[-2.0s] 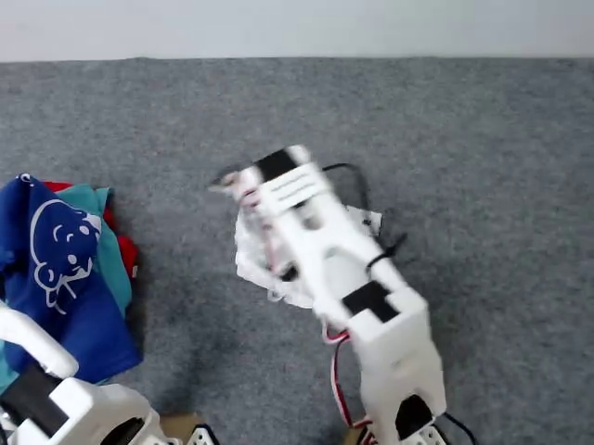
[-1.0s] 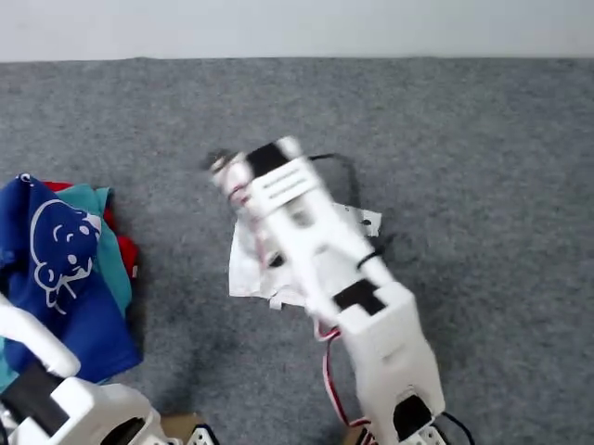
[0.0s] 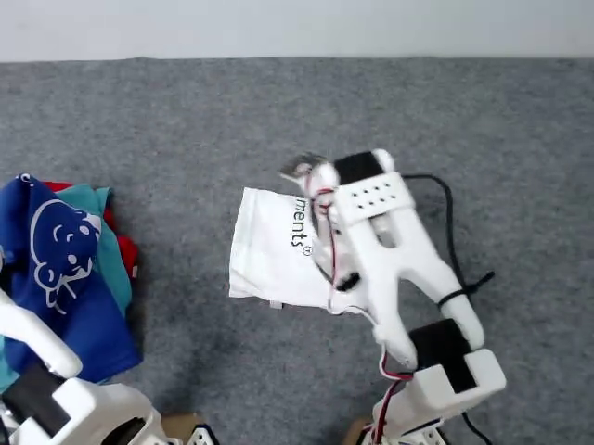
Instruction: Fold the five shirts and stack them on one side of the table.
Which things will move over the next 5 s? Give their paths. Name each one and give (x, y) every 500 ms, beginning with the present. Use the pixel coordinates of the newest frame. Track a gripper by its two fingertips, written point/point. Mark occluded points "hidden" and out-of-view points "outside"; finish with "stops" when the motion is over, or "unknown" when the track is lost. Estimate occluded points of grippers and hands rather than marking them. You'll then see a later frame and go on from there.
white printed shirt: (305, 251) (307, 254) (308, 255) (308, 255) (308, 255) (309, 253) (331, 252) (392, 220) (409, 215) stops
left gripper: outside outside (2, 320)/(11, 320) (3, 316)/(17, 315) (3, 315)/(19, 313) (3, 318)/(19, 316) (3, 319)/(19, 317) (3, 319)/(19, 317) (3, 319)/(19, 317) (5, 316)/(23, 314) (8, 312)/(27, 311)
right gripper: (336, 273)/(344, 267) (348, 275)/(357, 270) (353, 265)/(365, 262) (339, 260)/(362, 259) (314, 266)/(344, 266) (313, 269)/(329, 269) (355, 258)/(364, 257) (429, 210)/(437, 212) (444, 193)/(461, 191) (432, 194)/(454, 192) (418, 196)/(442, 196)

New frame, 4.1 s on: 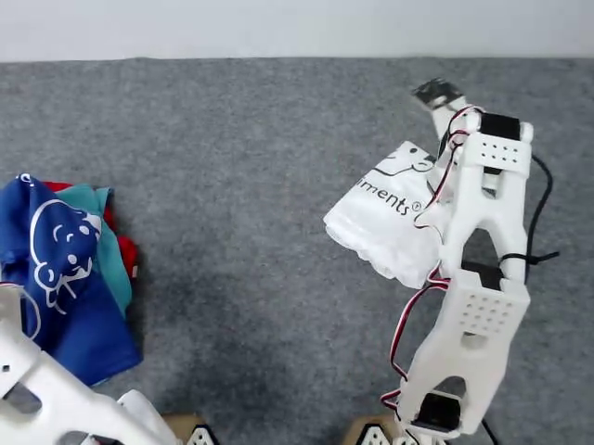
white printed shirt: (410, 216) (410, 216) (410, 216) (410, 216) (410, 216) (410, 216) (410, 216) (410, 216) (409, 210) (417, 211) (525, 245)
left gripper: (3, 319)/(19, 317) (6, 315)/(24, 314) (8, 311)/(28, 310) (11, 307)/(32, 307) stops
right gripper: (444, 192)/(463, 188) (429, 194)/(451, 193) (415, 197)/(440, 197) (401, 199)/(428, 201) (445, 203)/(471, 209) (426, 199)/(450, 208) (408, 196)/(429, 207) (399, 197)/(413, 206) (412, 199)/(420, 204) (426, 195)/(433, 199) (535, 235)/(542, 241)

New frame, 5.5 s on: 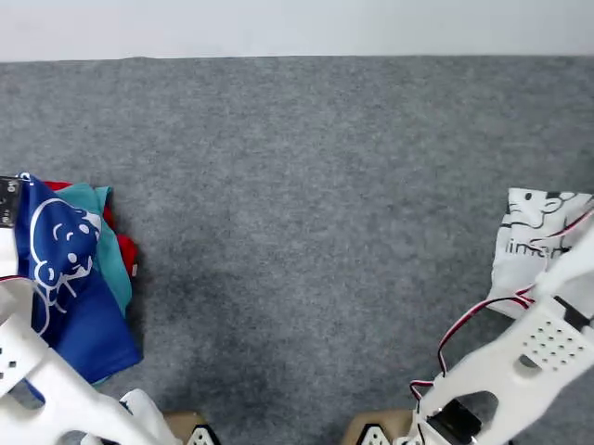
blue printed shirt: (56, 289) (56, 289) (56, 289) (56, 289) (56, 289) (56, 289) (56, 289) (55, 288) (50, 281) (86, 275) (186, 272)
left gripper: (11, 307)/(32, 307) (11, 307)/(32, 307) (11, 307)/(32, 307) (10, 306)/(31, 306) (9, 306)/(31, 306) (10, 303)/(36, 305) (16, 301)/(43, 304) (37, 297)/(50, 300) (39, 281)/(47, 283) (70, 261)/(78, 264) (160, 256)/(168, 260)
right gripper: (572, 249)/(578, 256) (571, 244)/(586, 258) (536, 241)/(555, 257) (528, 247)/(547, 261) (519, 253)/(538, 265) (497, 287)/(514, 298) (479, 314)/(495, 325) stops

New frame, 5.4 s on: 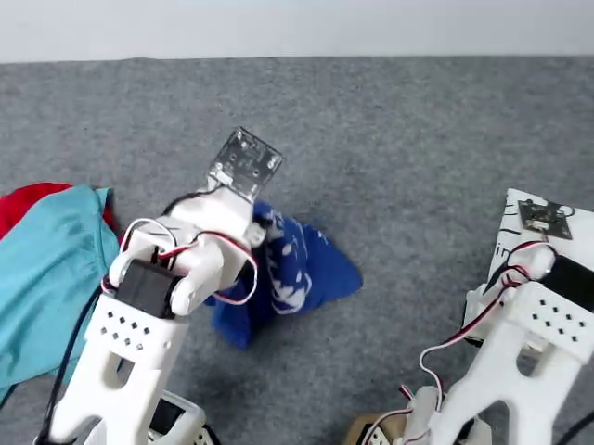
blue printed shirt: (266, 271) (249, 276) (232, 282) (219, 286) (224, 282) (228, 279) (253, 263) (261, 256) (262, 252) (274, 230) (269, 197)
left gripper: (232, 252)/(239, 257) (190, 265)/(204, 271) (149, 279)/(168, 285) (114, 288)/(138, 295) (107, 283)/(134, 289) (100, 278)/(130, 283) (171, 295)/(200, 310) (217, 319)/(241, 338) (224, 316)/(231, 322) (180, 255)/(187, 259) (87, 215)/(96, 217)
right gripper: (480, 314)/(496, 325) (435, 304)/(454, 308) (390, 294)/(411, 290) (351, 280)/(373, 269) (334, 245)/(349, 238) (316, 210)/(325, 207) (366, 195)/(375, 192) (379, 188)/(388, 187) (375, 188)/(384, 186) (400, 181)/(408, 180) (435, 145)/(444, 144)

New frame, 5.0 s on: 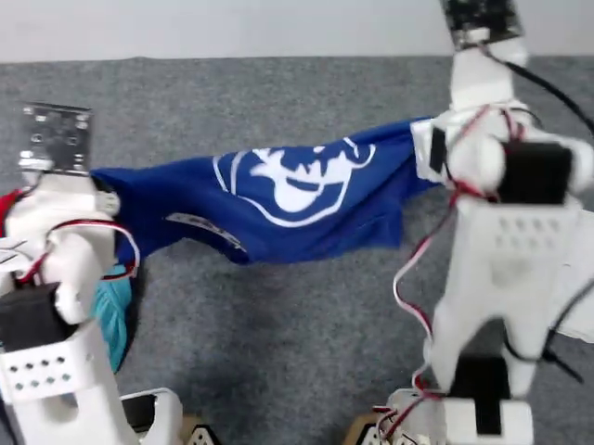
blue printed shirt: (269, 197) (263, 212) (270, 229) (274, 238) (272, 237) (270, 236) (276, 229) (252, 246) (225, 263) (220, 261) (219, 256)
left gripper: (87, 215)/(96, 217) (76, 211)/(84, 213) (118, 207)/(140, 213) (161, 214)/(188, 223) (205, 240)/(224, 248) (249, 265)/(260, 273) (227, 256)/(235, 262) (141, 238)/(148, 243) (101, 255)/(118, 264) (81, 271)/(105, 282) (63, 285)/(88, 293)
right gripper: (435, 145)/(444, 144) (424, 171)/(432, 170) (400, 176)/(408, 174) (386, 180)/(395, 178) (388, 182)/(400, 180) (390, 185)/(404, 182) (398, 175)/(419, 172) (399, 164)/(427, 158) (350, 214)/(377, 205) (315, 234)/(338, 223) (305, 211)/(325, 200)

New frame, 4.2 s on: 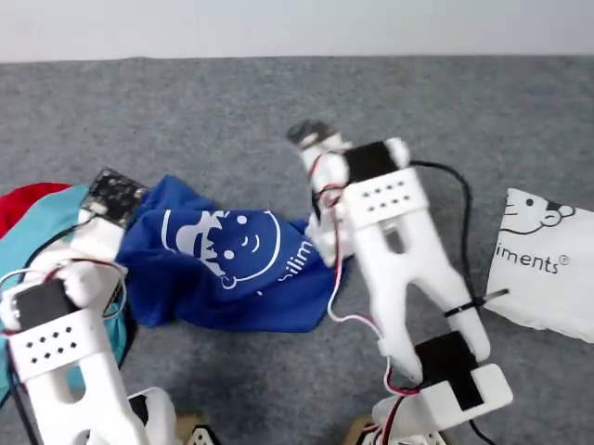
blue printed shirt: (221, 264) (220, 259) (219, 254) (218, 248) (218, 250) (190, 243) (190, 245) (190, 246) (190, 248) (210, 245) (234, 250)
left gripper: (91, 263)/(115, 275) (74, 277)/(98, 286) (56, 290)/(82, 298) (39, 303)/(65, 309) stops
right gripper: (321, 248)/(346, 236) (311, 225)/(333, 214) (301, 202)/(320, 191) (291, 179)/(306, 168) (276, 234)/(292, 223) (233, 205)/(244, 195) (236, 212)/(252, 199) (258, 228)/(272, 217) (267, 231)/(275, 225) (308, 225)/(315, 220) (342, 238)/(350, 234)

